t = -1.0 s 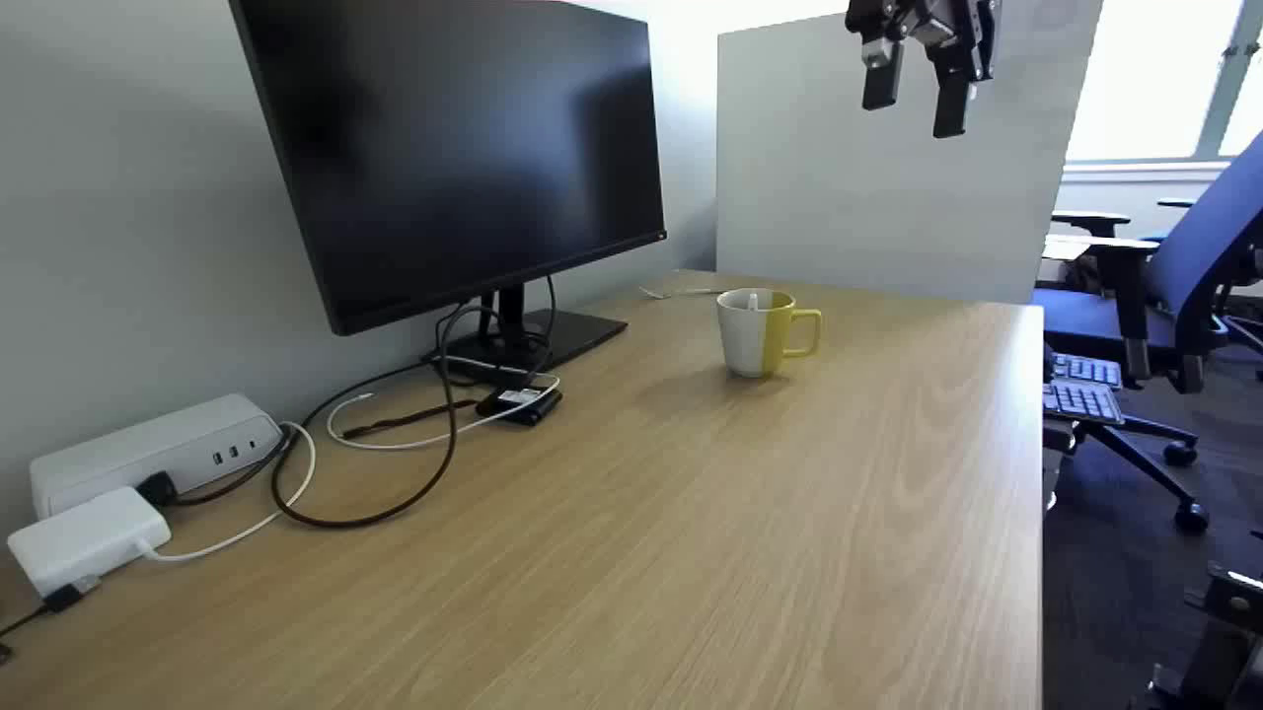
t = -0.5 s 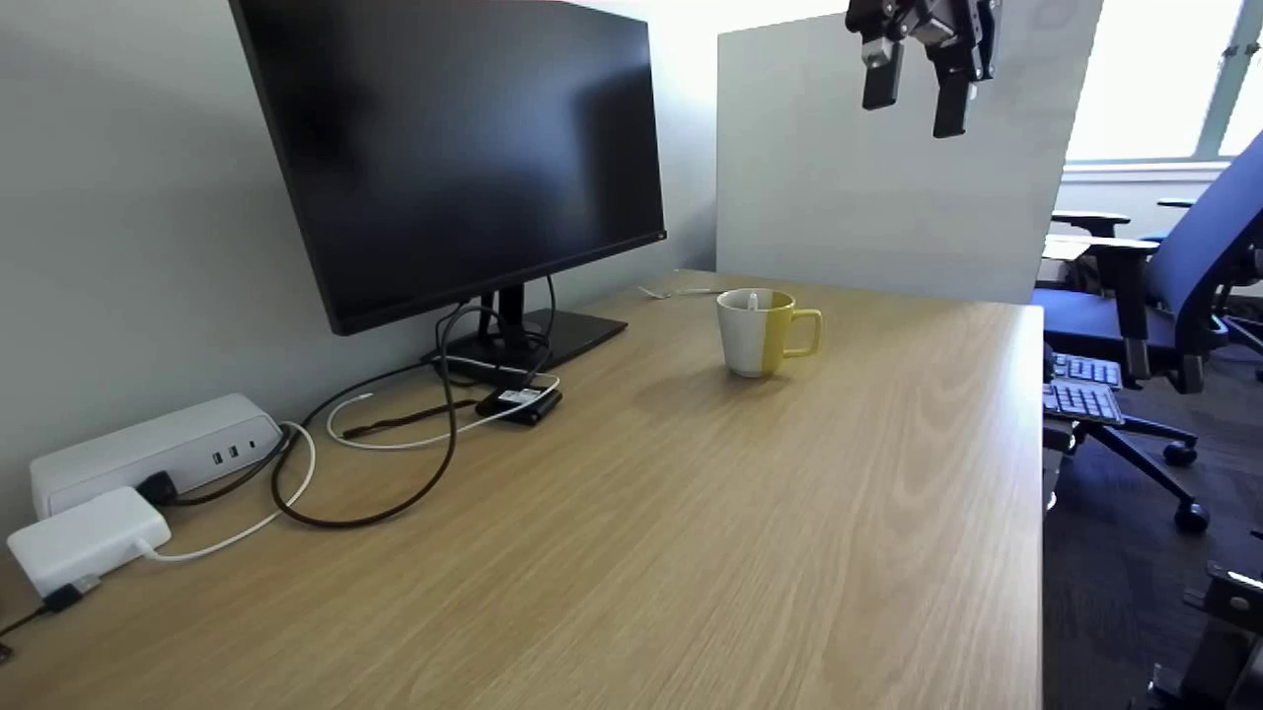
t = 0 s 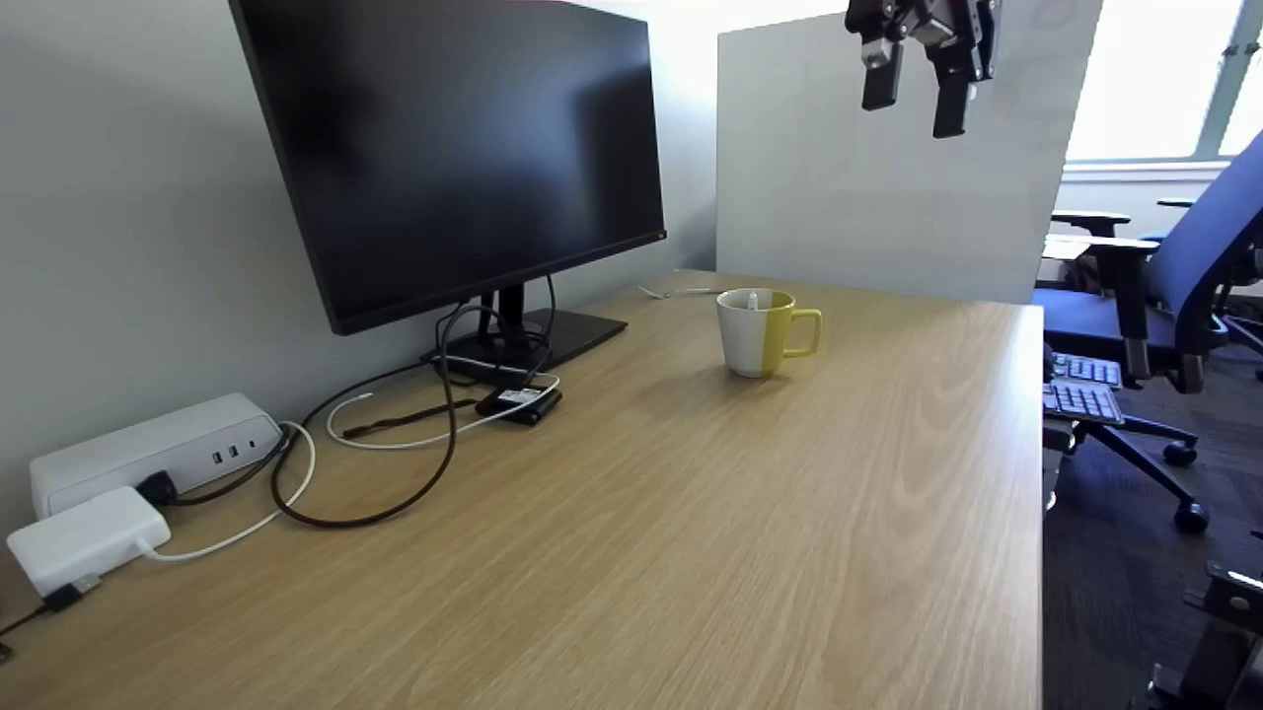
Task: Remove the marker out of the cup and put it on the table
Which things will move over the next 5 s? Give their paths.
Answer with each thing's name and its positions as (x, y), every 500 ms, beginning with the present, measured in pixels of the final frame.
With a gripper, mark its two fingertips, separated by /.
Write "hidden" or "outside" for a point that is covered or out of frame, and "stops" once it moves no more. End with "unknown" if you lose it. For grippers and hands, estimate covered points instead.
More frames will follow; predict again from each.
gripper: (944, 134)/(884, 108) (883, 150)/(814, 130) (839, 183)/(763, 170) (815, 205)/(736, 195) (814, 216)/(734, 208) (814, 229)/(734, 225) (818, 247)/(740, 244) (809, 261)/(733, 258) (807, 287)/(733, 285) (806, 305)/(735, 304) (800, 314)/(735, 313)

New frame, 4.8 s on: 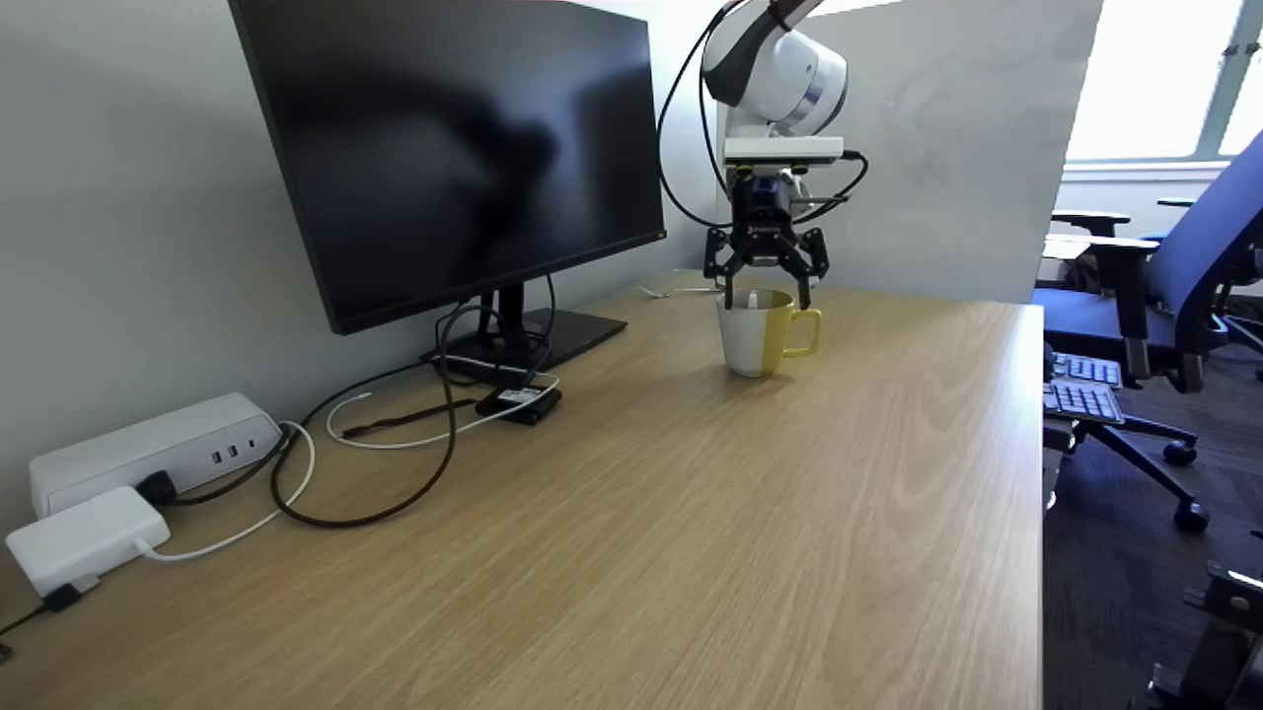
white marker with black cap: (750, 329) (750, 329) (757, 328) (753, 314) (742, 253) (731, 193) (709, 159) (738, 189) (809, 273) (850, 342) (808, 355)
gripper: (804, 311)/(733, 310) (790, 324)/(747, 324) (774, 329)/(764, 329) (768, 308)/(758, 308) (763, 236)/(754, 235) (754, 182)/(744, 182) (751, 147)/(742, 148) (768, 176)/(760, 177) (894, 296)/(888, 299) (924, 357)/(919, 362) (870, 376)/(865, 380)

